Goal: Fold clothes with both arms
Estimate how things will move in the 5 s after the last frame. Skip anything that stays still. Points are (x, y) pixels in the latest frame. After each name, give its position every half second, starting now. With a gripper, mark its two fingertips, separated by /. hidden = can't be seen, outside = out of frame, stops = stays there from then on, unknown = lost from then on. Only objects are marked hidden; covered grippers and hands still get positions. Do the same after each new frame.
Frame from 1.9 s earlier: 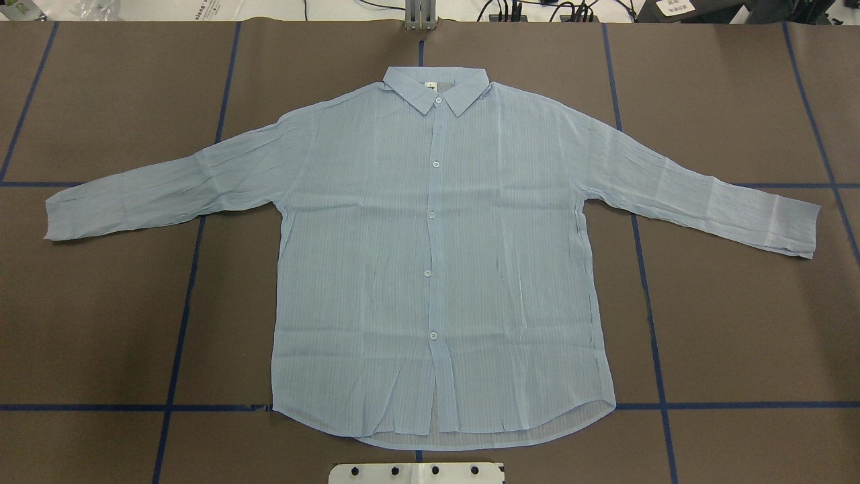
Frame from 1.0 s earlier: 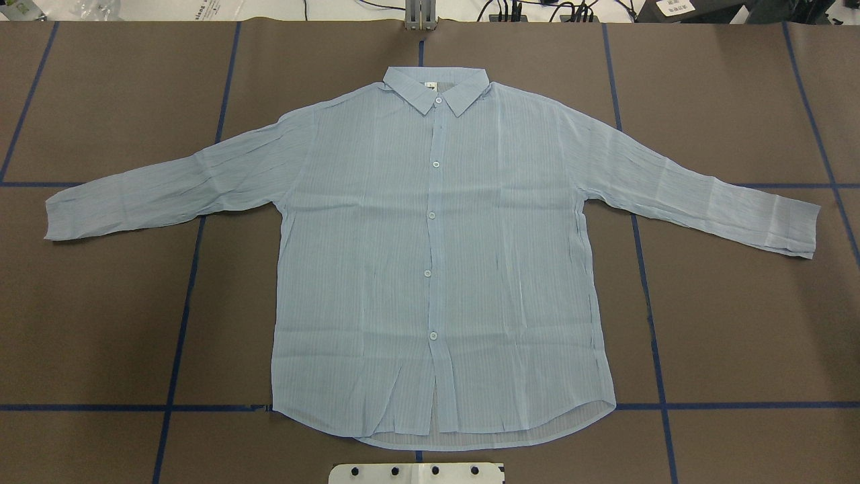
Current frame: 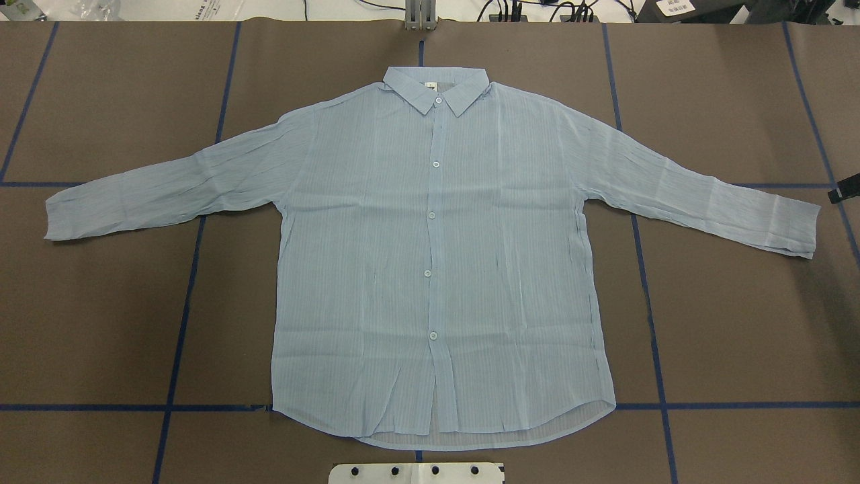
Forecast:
robot's right gripper: (834, 198)/outside (814, 220)/(858, 220) (798, 239)/(840, 241) (794, 240)/(830, 241) (795, 241)/(826, 242) (796, 242)/(825, 243) (799, 245)/(823, 246) (804, 244)/(818, 245) (801, 241)/(813, 242) (801, 238)/(811, 238) (806, 231)/(807, 231)

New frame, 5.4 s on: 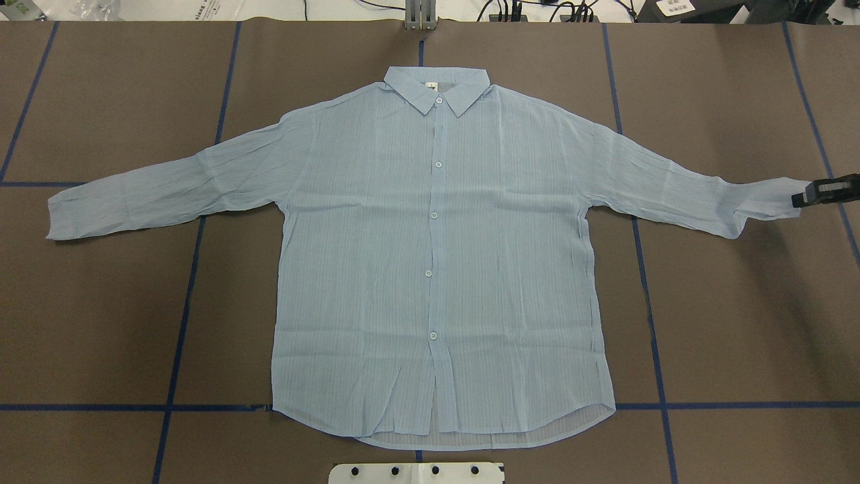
light blue button-up shirt: (437, 250) (430, 251) (422, 253) (414, 255) stops
robot's left gripper: outside outside outside outside outside outside outside outside outside (2, 195)/(44, 185) (35, 218)/(73, 205)
robot's right gripper: (795, 202)/(795, 202) (710, 125)/(710, 125) (542, 91)/(542, 91) (442, 93)/(443, 93) (406, 117)/(407, 117) (385, 126)/(385, 126) (346, 137)/(363, 132) (331, 138)/(379, 126) (379, 135)/(431, 125) (483, 138)/(534, 132) (511, 140)/(562, 134)

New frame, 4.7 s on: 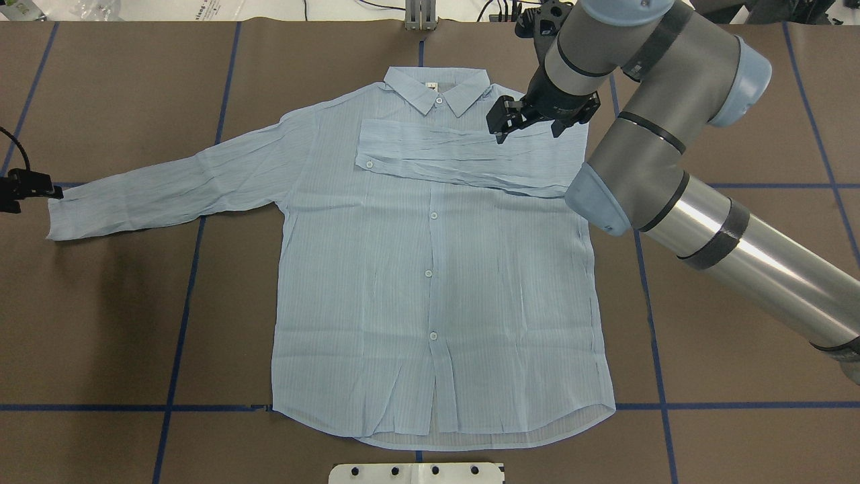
light blue button-up shirt: (411, 255) (411, 255) (411, 255) (411, 255) (411, 255) (411, 255) (412, 255) (412, 255) (420, 256) (429, 259) (436, 262)
robot's left gripper: (18, 206)/(59, 193) (38, 224)/(76, 212) (36, 233)/(71, 222) (36, 240)/(68, 230) (43, 244)/(72, 235) (53, 239)/(64, 236) (58, 236)/(59, 236) (58, 225)/(59, 225) (87, 155)/(87, 154) (214, 84)/(214, 83) (334, 124)/(335, 124)
robot's right gripper: (500, 139)/(551, 133) (513, 140)/(564, 135) (513, 140)/(564, 134) (514, 141)/(565, 135) (516, 142)/(567, 137) (515, 142)/(566, 136) (516, 142)/(567, 136) (535, 146)/(587, 142) (579, 160)/(633, 155) (649, 172)/(703, 162) (695, 173)/(748, 161)

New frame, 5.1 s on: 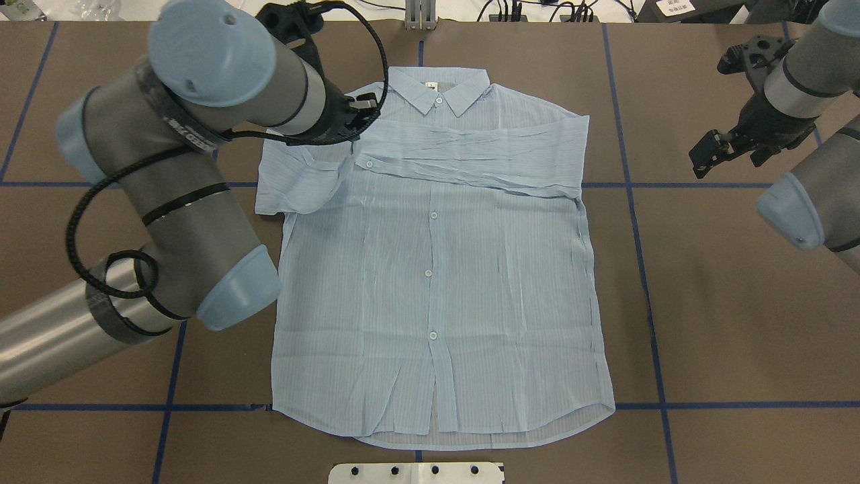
robot's left gripper: (354, 134)/(355, 134) (426, 179)/(426, 179) (449, 184)/(450, 184) (459, 165)/(459, 165) (405, 126)/(405, 126) (375, 99)/(376, 99) (358, 69)/(358, 68) (341, 44)/(342, 43) (347, 43)/(348, 43) (395, 70)/(396, 70) (441, 128)/(441, 128)

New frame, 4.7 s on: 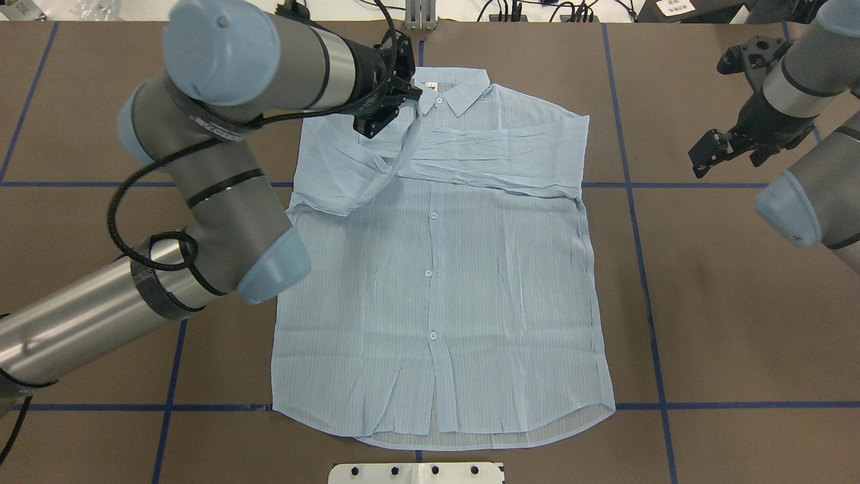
robot's left gripper: (415, 93)/(415, 92) (454, 146)/(455, 146) (479, 179)/(479, 179) (502, 202)/(503, 201) (505, 210)/(520, 202) (478, 215)/(523, 198) (442, 229)/(490, 211) (378, 240)/(433, 228) (353, 247)/(408, 235) (332, 251)/(388, 242) (325, 255)/(380, 245)
robot's right gripper: (698, 173)/(751, 162) (699, 174)/(752, 163) (699, 174)/(752, 164) (700, 176)/(753, 165) (701, 176)/(754, 166) (697, 174)/(750, 163) (673, 177)/(724, 171) (632, 234)/(680, 236) (577, 315)/(628, 321) (566, 375)/(617, 380) (587, 386)/(636, 391)

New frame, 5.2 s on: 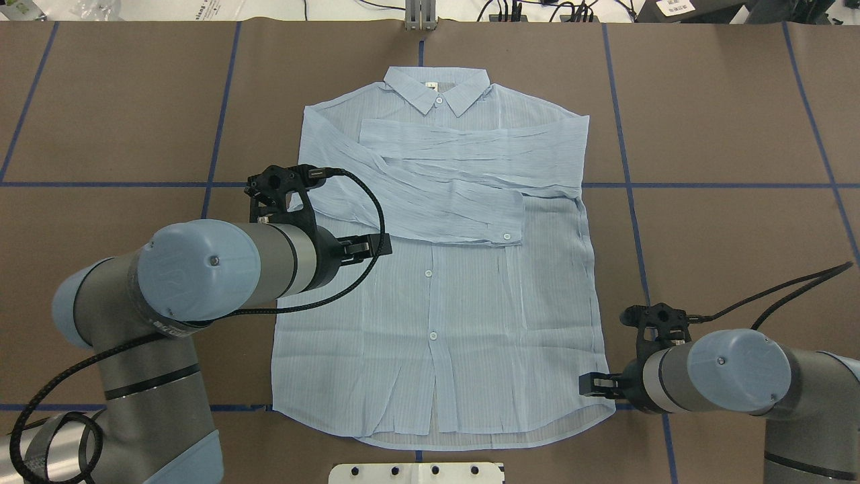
robot's left gripper: (325, 255)/(380, 246) (324, 255)/(379, 245) (324, 255)/(379, 245) (325, 256)/(380, 246) (323, 258)/(378, 249) (321, 260)/(376, 251) (321, 261)/(375, 251) (315, 264)/(368, 255) (272, 301)/(323, 291) (260, 360)/(310, 349) (270, 394)/(315, 383)
robot's right gripper: (588, 389)/(632, 393) (590, 391)/(626, 395) (592, 398)/(620, 401) (594, 401)/(620, 403) (598, 400)/(618, 402) (602, 401)/(620, 402) (607, 400)/(616, 401) (611, 388)/(611, 388) (613, 374)/(613, 374) (614, 364)/(614, 364) (613, 363)/(613, 363)

